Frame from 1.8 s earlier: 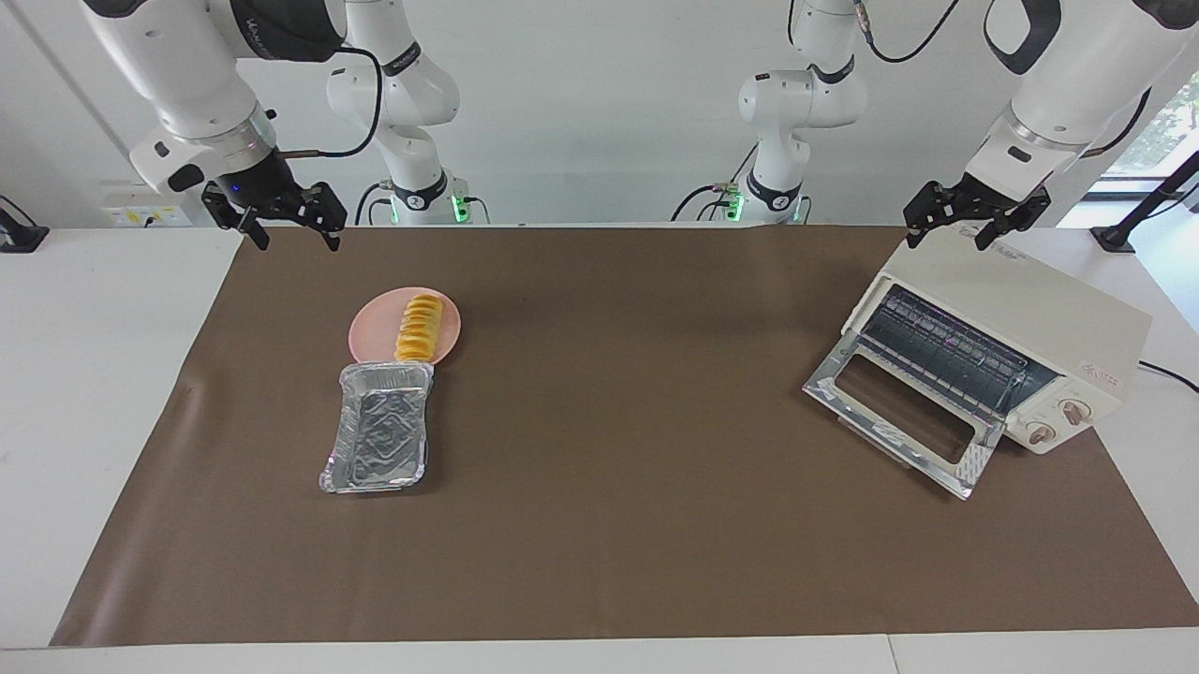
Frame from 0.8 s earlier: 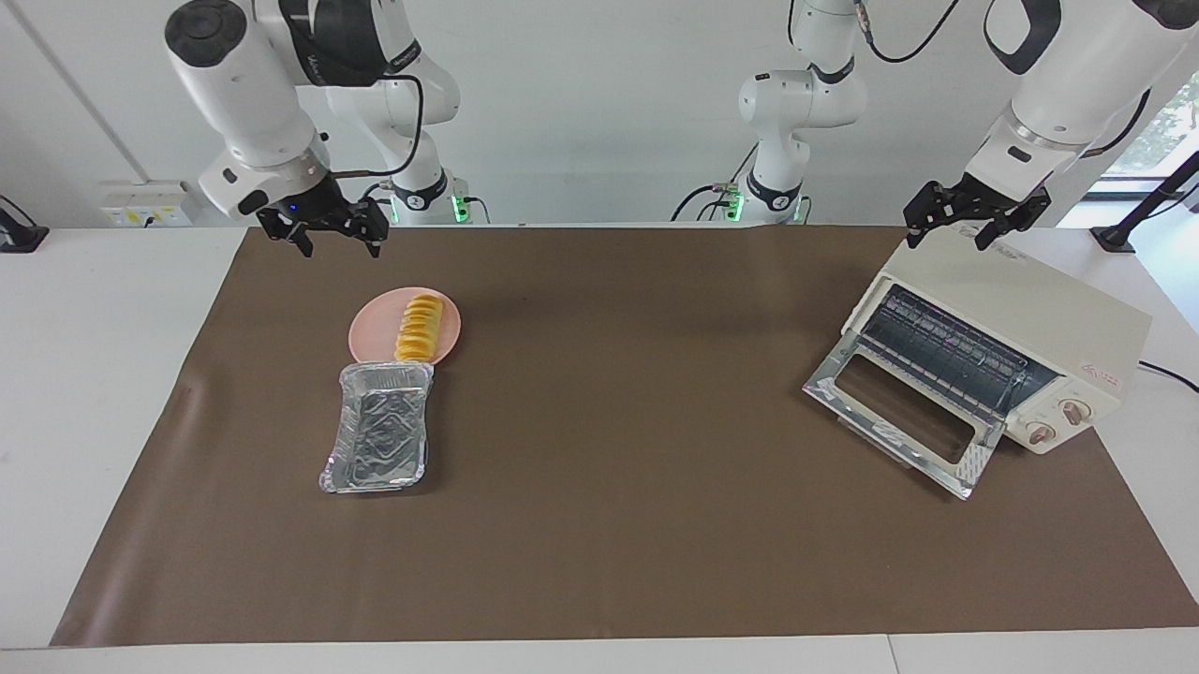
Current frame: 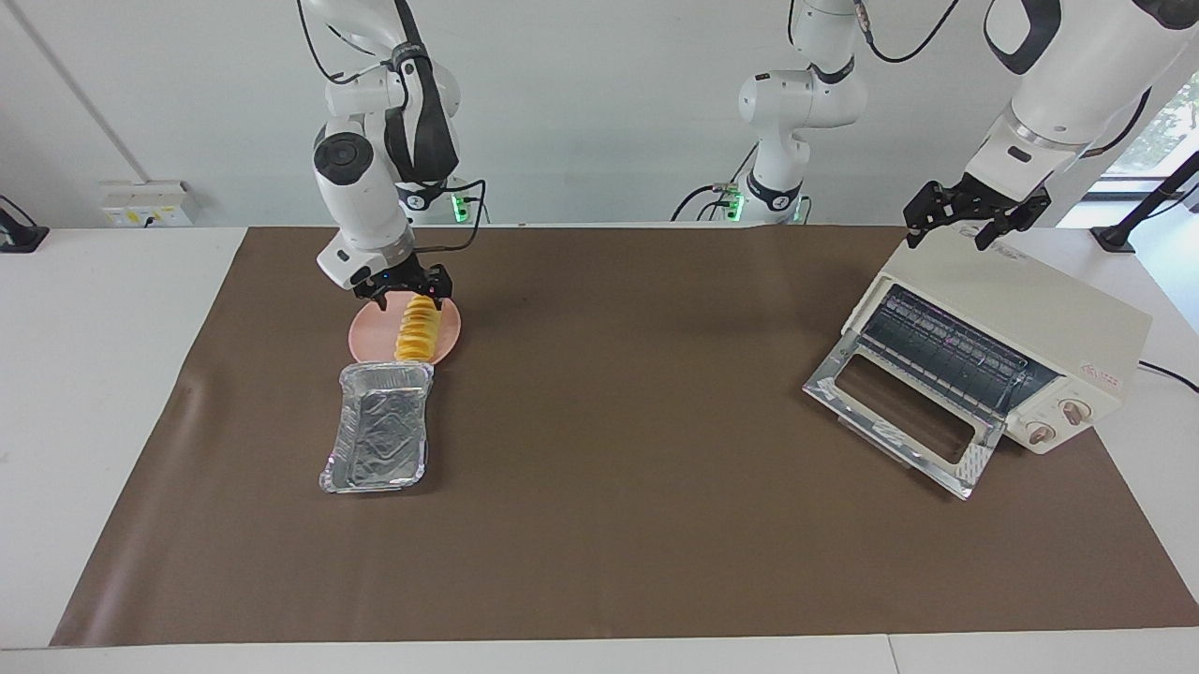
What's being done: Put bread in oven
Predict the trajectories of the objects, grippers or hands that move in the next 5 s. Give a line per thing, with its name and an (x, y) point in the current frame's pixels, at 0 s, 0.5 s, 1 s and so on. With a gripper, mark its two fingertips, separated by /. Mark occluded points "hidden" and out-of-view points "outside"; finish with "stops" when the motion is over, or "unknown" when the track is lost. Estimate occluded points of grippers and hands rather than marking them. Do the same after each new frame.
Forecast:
yellow ridged bread loaf: (420, 328) (420, 328) (420, 328) (418, 328) (412, 319) (391, 346) (375, 391) (376, 419) (382, 426) stops
robot's right gripper: (387, 307)/(437, 307) (386, 321)/(433, 322) (389, 322)/(434, 324) (408, 328)/(428, 329) (412, 311)/(421, 311) (389, 329)/(403, 328) (364, 398)/(377, 398) (372, 416)/(385, 416) (370, 420)/(395, 419) (346, 420)/(398, 415) (308, 415)/(359, 409)

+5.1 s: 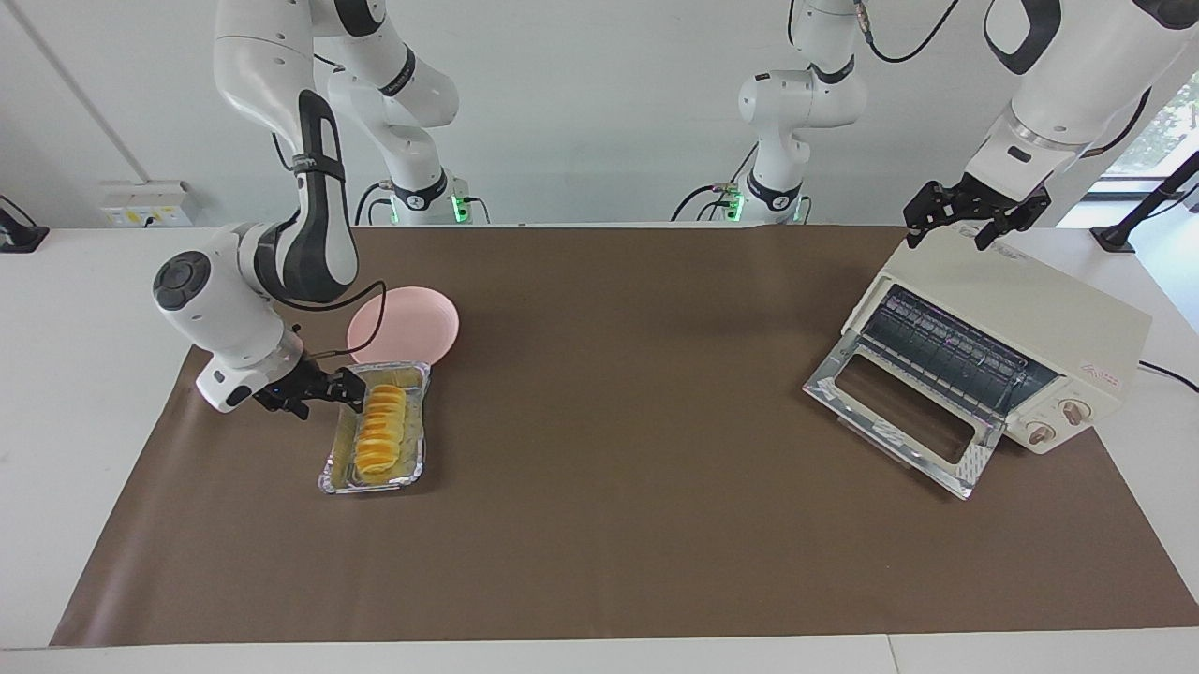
yellow ridged bread loaf: (380, 433) (378, 433) (366, 438) (434, 433) (542, 423) (626, 437) (636, 446) stops
aluminium foil tray: (377, 429) (374, 429) (362, 434) (434, 430) (548, 419) (636, 432) (643, 442) stops
robot's left gripper: (915, 242)/(980, 243) (915, 242)/(980, 243) (915, 242)/(980, 243) (915, 242)/(980, 243) (915, 242)/(980, 243) (915, 242)/(980, 243) (915, 242)/(980, 243) (915, 242)/(980, 243) (906, 249)/(970, 248) (831, 301)/(894, 299) (676, 360)/(737, 352)
robot's right gripper: (308, 414)/(358, 408) (321, 415)/(342, 412) (334, 415)/(335, 415) (354, 419)/(355, 419) (504, 400)/(505, 399) (598, 417)/(599, 417) (596, 426)/(603, 425) (567, 418)/(614, 412) (460, 360)/(522, 358) (329, 273)/(396, 271) (303, 287)/(366, 288)

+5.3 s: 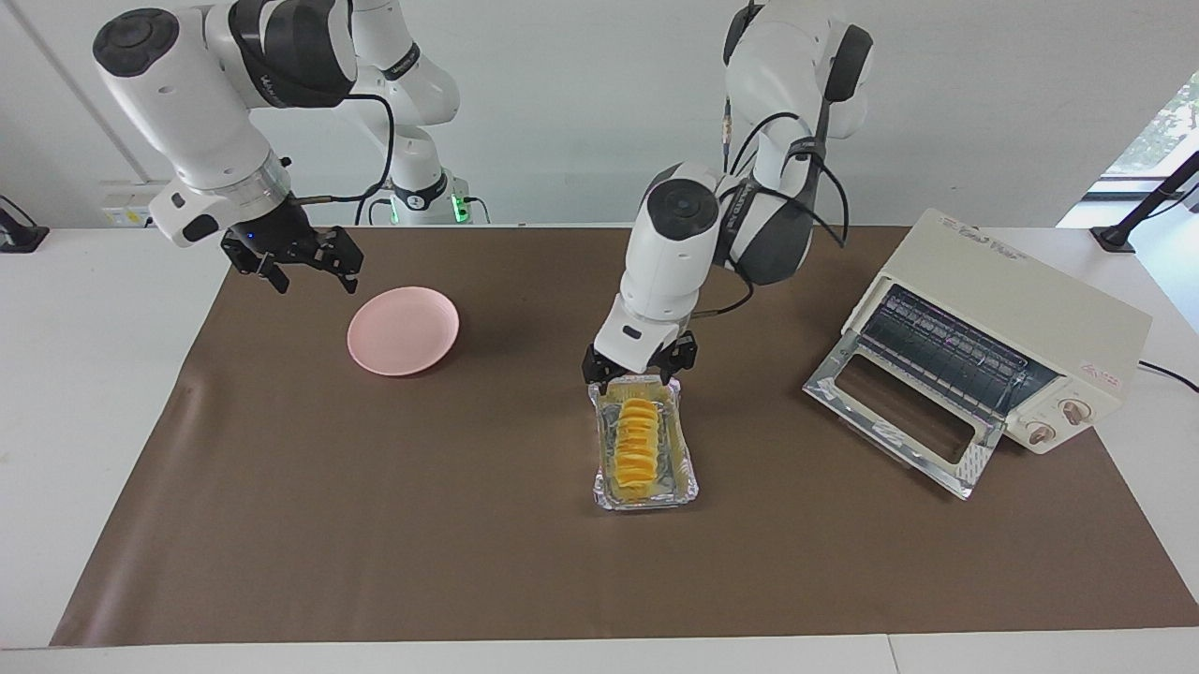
yellow ridged bread loaf: (635, 447) (635, 447) (635, 447) (635, 446) (639, 449) (696, 449) (823, 428) (915, 403) (945, 391) (946, 372) (946, 362)
aluminium foil tray: (643, 444) (643, 444) (643, 444) (644, 442) (648, 445) (708, 444) (834, 423) (922, 396) (949, 383) (950, 368) (949, 360)
robot's left gripper: (608, 388)/(666, 379) (563, 416)/(616, 406) (560, 425)/(612, 415) (560, 422)/(594, 416) (584, 425)/(589, 424) (637, 436)/(638, 436) (765, 421)/(765, 420) (859, 402)/(860, 401) (892, 395)/(892, 394) (903, 383)/(903, 382) (906, 366)/(906, 365)

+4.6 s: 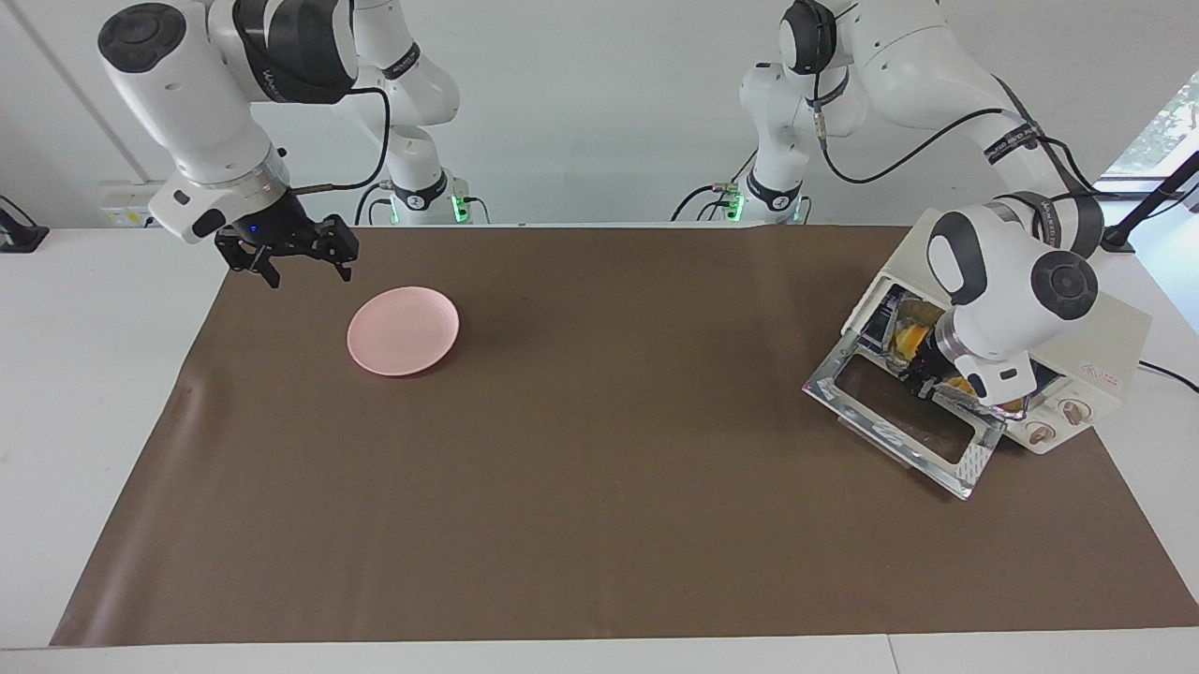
robot's left gripper: (905, 379)/(906, 378) (904, 365)/(905, 364) (904, 362)/(905, 361) (894, 374)/(907, 352) (907, 387)/(935, 347) (907, 349)/(952, 321) (918, 278)/(968, 266) (906, 260)/(963, 257) (910, 269)/(970, 267) (904, 268)/(965, 267) (895, 269)/(957, 269)

